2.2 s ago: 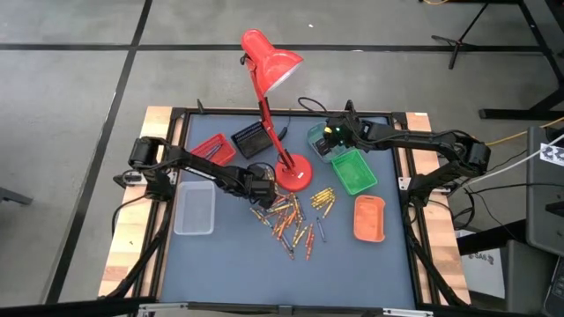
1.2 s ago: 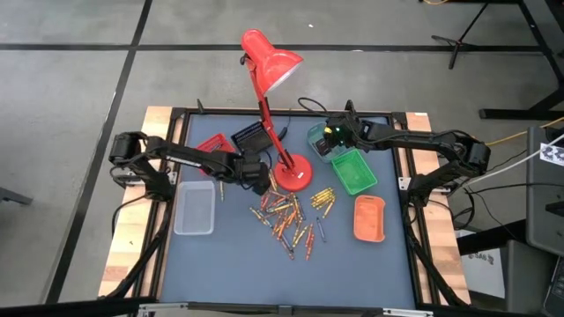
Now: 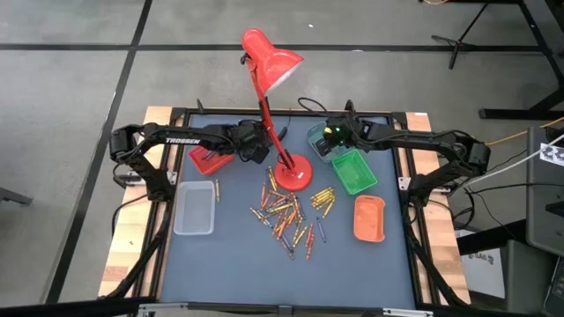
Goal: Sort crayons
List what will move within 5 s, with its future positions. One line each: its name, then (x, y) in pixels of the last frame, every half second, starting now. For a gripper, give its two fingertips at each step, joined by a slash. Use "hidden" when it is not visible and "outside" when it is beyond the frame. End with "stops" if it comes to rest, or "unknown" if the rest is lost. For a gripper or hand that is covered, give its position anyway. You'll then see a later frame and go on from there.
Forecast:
robot's left gripper: (249, 142)/(252, 144) (244, 171)/(246, 173) (225, 182)/(228, 184) (215, 185)/(218, 187) (218, 187)/(222, 188) (216, 189)/(219, 191) (216, 192)/(219, 193) (219, 192)/(219, 192) (246, 183)/(247, 183) (255, 150)/(255, 150) (256, 136)/(256, 137)

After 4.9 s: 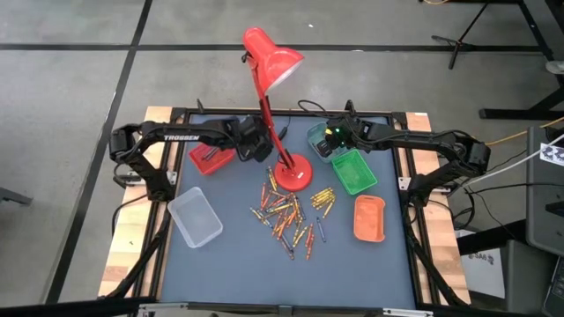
robot's left gripper: (257, 137)/(257, 138) (255, 135)/(257, 137) (258, 142)/(261, 145) (265, 164)/(266, 167) (274, 190)/(274, 194) (273, 190)/(273, 193) (276, 185)/(277, 189) (276, 189)/(276, 192) stops

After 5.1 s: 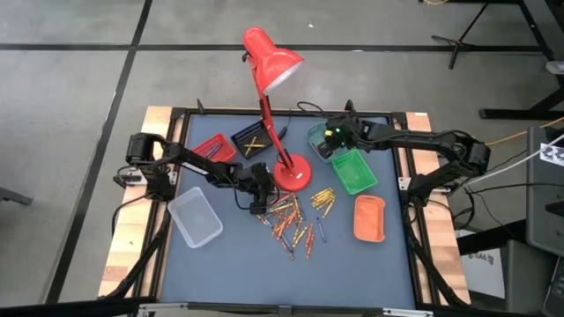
dark crayon: (296, 199) (296, 199) (296, 199) (296, 199) (296, 199) (296, 199) (296, 199) (296, 199) (295, 197) (295, 193) (314, 164)
robot's left gripper: (275, 193)/(274, 194) (278, 192)/(278, 193) (291, 194)/(291, 195) (298, 196)/(298, 197) (301, 196)/(301, 196) (303, 195)/(303, 196) (303, 194)/(303, 195) (303, 194)/(303, 195) (303, 192)/(303, 193) (303, 190)/(303, 193) (300, 175)/(302, 182)
robot's right gripper: (326, 138)/(330, 134) (317, 158)/(319, 154) (311, 193)/(310, 187) (310, 202)/(310, 196) (309, 196)/(309, 189) (309, 196)/(309, 189) (309, 196)/(309, 190) (309, 193)/(309, 192) (309, 193)/(309, 192) (309, 190)/(309, 190) (320, 166)/(321, 165)

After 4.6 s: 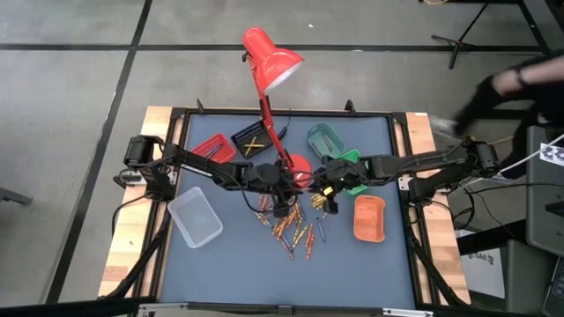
orange crayon: (262, 196) (262, 196) hidden hidden hidden hidden hidden hidden hidden hidden (243, 192)
dark crayon: (295, 192) (317, 160) (319, 153) (320, 148) stops
robot's left gripper: (303, 189)/(303, 193) (300, 175)/(302, 181) (300, 176)/(301, 182) (293, 189)/(293, 196) (282, 211)/(282, 217) (284, 204)/(284, 210) (285, 203)/(286, 209) (285, 204)/(286, 209) (285, 204)/(285, 205) (287, 198)/(287, 199) (264, 159)/(264, 160)
robot's right gripper: (309, 189)/(309, 188) (324, 160)/(324, 159) (335, 135)/(336, 133) (330, 133)/(333, 130) stops

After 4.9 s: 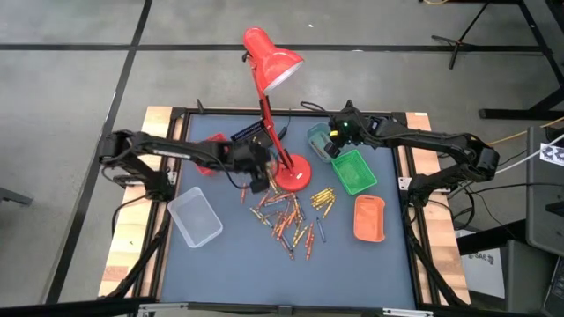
yellow crayon: (259, 216) (259, 216) (259, 216) (259, 216) (259, 216) (259, 216) (259, 216) (259, 216) (257, 218) (255, 220) (251, 228)
robot's left gripper: (267, 165)/(267, 165) (254, 137)/(254, 138) (251, 129)/(251, 129) (250, 127)/(253, 131) (259, 146)/(262, 149) (263, 168)/(267, 171) (263, 182)/(267, 184) (263, 184)/(267, 186) (266, 184)/(270, 186) (260, 185)/(262, 186) (261, 185)/(261, 185)

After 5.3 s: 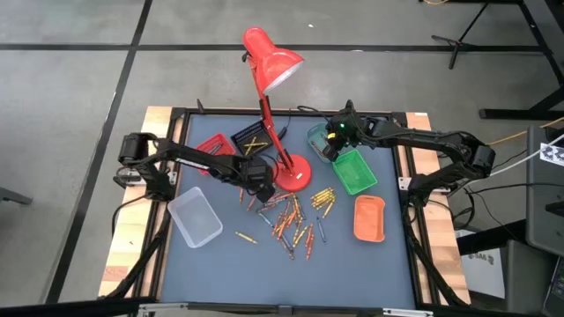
yellow crayon: (246, 238) (241, 247) (239, 252) (239, 253) (239, 253) (239, 253) (239, 254) (237, 260) (236, 266) (234, 273) (233, 280)
robot's left gripper: (259, 181)/(259, 181) (220, 165)/(220, 165) (212, 150)/(213, 150) (212, 148)/(216, 151) (235, 164)/(238, 168) (252, 204)/(253, 208) (241, 239)/(240, 245) (240, 246)/(239, 251) (239, 251)/(239, 256) (235, 271)/(234, 276) (233, 281)/(232, 287)
robot's right gripper: (326, 140)/(329, 136) (326, 140)/(329, 136) (326, 140)/(329, 136) (326, 140)/(329, 136) (326, 140)/(329, 136) (327, 140)/(329, 136) (326, 140)/(330, 136) (320, 152)/(322, 148) (313, 176)/(314, 171) (313, 194)/(313, 189) (314, 206)/(314, 200)

